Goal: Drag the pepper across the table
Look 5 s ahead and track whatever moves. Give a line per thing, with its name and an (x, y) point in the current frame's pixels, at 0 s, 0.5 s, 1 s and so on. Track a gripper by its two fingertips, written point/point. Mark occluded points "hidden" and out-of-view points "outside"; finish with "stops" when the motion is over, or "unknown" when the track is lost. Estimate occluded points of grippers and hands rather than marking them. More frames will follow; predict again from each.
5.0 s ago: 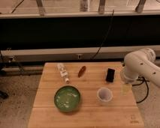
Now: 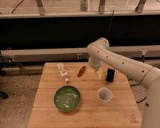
robot's right gripper: (98, 76)/(87, 65) (97, 76)/(85, 66) (96, 76)/(83, 67) (94, 76)/(81, 68) (92, 76)/(79, 68) (91, 75)/(78, 68) (90, 75)/(78, 68) (90, 75)/(77, 68) (89, 75)/(77, 69) (89, 75)/(76, 70) (86, 75)/(76, 71)

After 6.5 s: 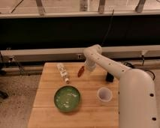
robot's right gripper: (87, 73)/(86, 72) (91, 74)/(82, 69) (92, 75)/(80, 68) (91, 75)/(78, 69) (89, 75)/(76, 70) (88, 75)/(74, 71) (86, 75)/(75, 72) (81, 74)/(79, 74) (82, 74)/(77, 72) (86, 73)/(73, 70) (86, 73)/(73, 69)

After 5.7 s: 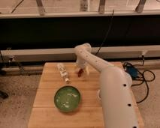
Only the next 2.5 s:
red pepper: (81, 71) (81, 71) (82, 71) (83, 72) (86, 72) (90, 72)
robot's right gripper: (86, 73)/(73, 69) (84, 72)/(77, 70) (81, 72)/(80, 71) (83, 72)/(82, 72) (85, 72)/(84, 72) (89, 73)/(89, 73)

